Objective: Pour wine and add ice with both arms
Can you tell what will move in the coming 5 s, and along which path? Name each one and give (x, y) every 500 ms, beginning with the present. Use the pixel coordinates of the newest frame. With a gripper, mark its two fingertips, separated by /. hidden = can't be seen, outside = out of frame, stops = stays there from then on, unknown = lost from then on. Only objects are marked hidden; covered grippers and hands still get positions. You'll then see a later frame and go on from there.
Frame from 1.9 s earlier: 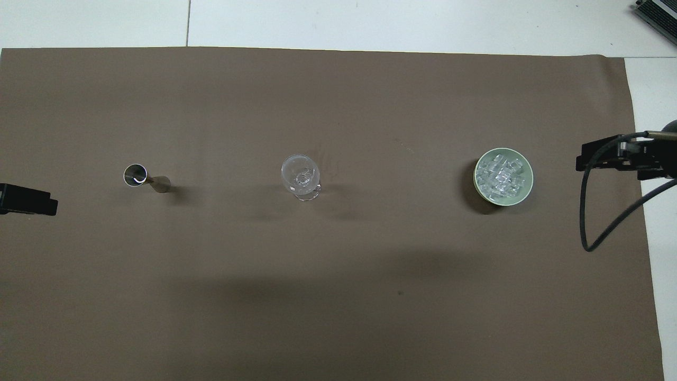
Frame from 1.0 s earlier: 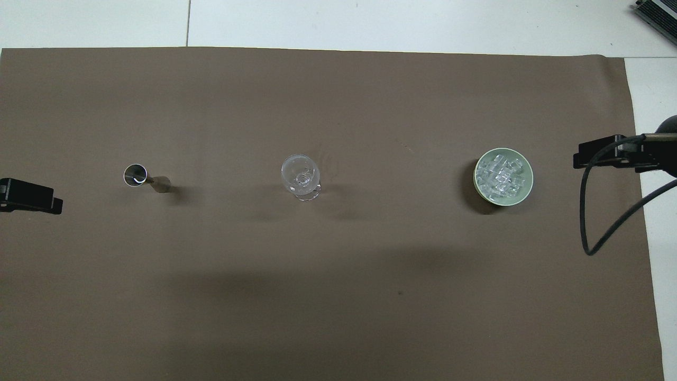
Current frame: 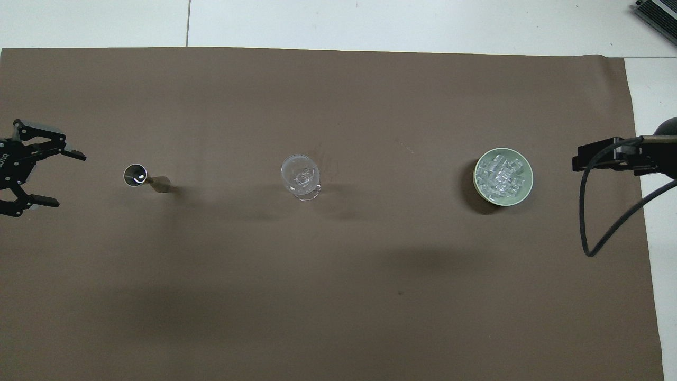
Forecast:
robot's left gripper: (82, 156)/(57, 198) (75, 150)/(65, 194) (94, 155)/(97, 195) (111, 163)/(117, 199) (123, 162)/(130, 198) (136, 162)/(143, 199) (148, 161)/(153, 199) (150, 162)/(155, 198) (153, 167)/(157, 191) (155, 173)/(157, 184) (156, 174)/(157, 182)

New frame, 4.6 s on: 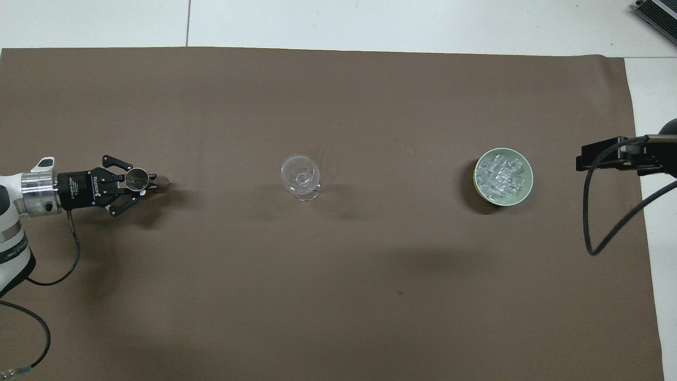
metal jigger: (145, 181) (146, 179) (146, 163) (163, 153) (194, 149) (229, 151) (249, 152) (261, 151) (275, 157) (278, 161) (284, 166)
robot's left gripper: (155, 174)/(157, 183) (157, 173)/(158, 182) (158, 158)/(159, 167) (175, 145)/(176, 155) (201, 146)/(202, 156) (232, 150)/(233, 160) (252, 150)/(253, 160) (259, 147)/(260, 158) (270, 150)/(270, 160) (270, 151)/(270, 161) (277, 156)/(275, 166)

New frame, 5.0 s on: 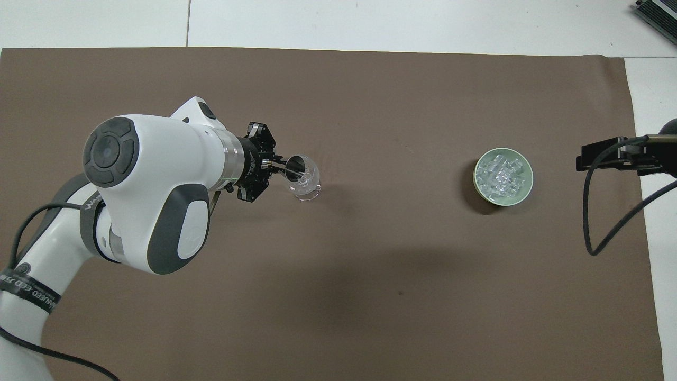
robot's left gripper: (277, 156)/(275, 166) (277, 157)/(275, 166) (275, 157)/(272, 166) (275, 156)/(271, 165) (272, 153)/(268, 163) (272, 149)/(268, 159) (271, 149)/(268, 158) (271, 149)/(268, 159) (273, 146)/(269, 156) stops

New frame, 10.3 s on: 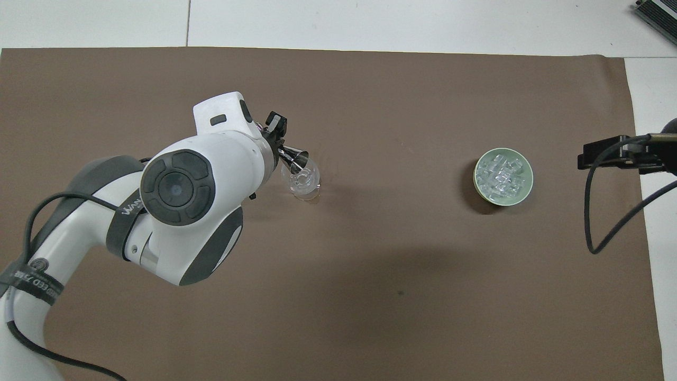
metal jigger: (289, 157) (254, 139) (207, 135) (165, 155) (134, 167) (127, 173) stops
clear ice cube: (498, 180) (498, 180) (498, 180) (498, 180) (498, 180) (498, 180) (498, 180) (498, 180) (499, 179) (507, 171) (527, 159)
robot's left gripper: (278, 138)/(273, 147) (246, 130)/(246, 141) (207, 131)/(209, 142) (169, 156)/(171, 166) (141, 164)/(142, 173) (138, 168)/(140, 176) (140, 167)/(141, 175) (140, 167)/(142, 175) (141, 168)/(144, 176) (138, 159)/(145, 186) (123, 165)/(126, 202)
robot's right gripper: (640, 166)/(582, 162) (627, 167)/(570, 163) (588, 164)/(539, 160) (557, 165)/(514, 162) (535, 162)/(502, 161) (524, 167)/(494, 165) (520, 172)/(491, 170) (516, 175)/(490, 174) (506, 175)/(497, 174) (513, 158)/(504, 157) (532, 151)/(522, 151)

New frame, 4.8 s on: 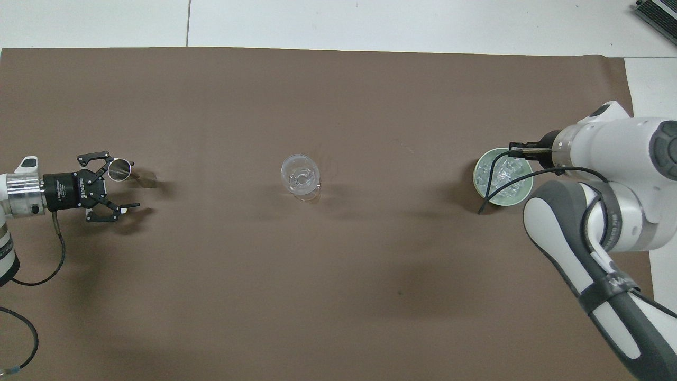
clear ice cube: (515, 162) (550, 154) (591, 161) (524, 168) (458, 182) (394, 182) (313, 180) (299, 184) hidden hidden hidden
robot's left gripper: (132, 163)/(138, 200) (89, 152)/(85, 192) (48, 136)/(28, 171) (55, 139)/(13, 157) (104, 163)/(50, 169) (87, 191)/(27, 192) (86, 198)/(26, 197) (78, 194)/(18, 193) (71, 194)/(10, 193) stops
robot's right gripper: (523, 151)/(514, 151) (554, 147)/(542, 146) (592, 155)/(579, 155) (527, 156)/(513, 156) (462, 172)/(448, 173) (401, 174)/(387, 173) (330, 171)/(318, 169) (312, 165)/(300, 164) (306, 164)/(295, 162) (302, 166)/(291, 164) (306, 164)/(285, 161)

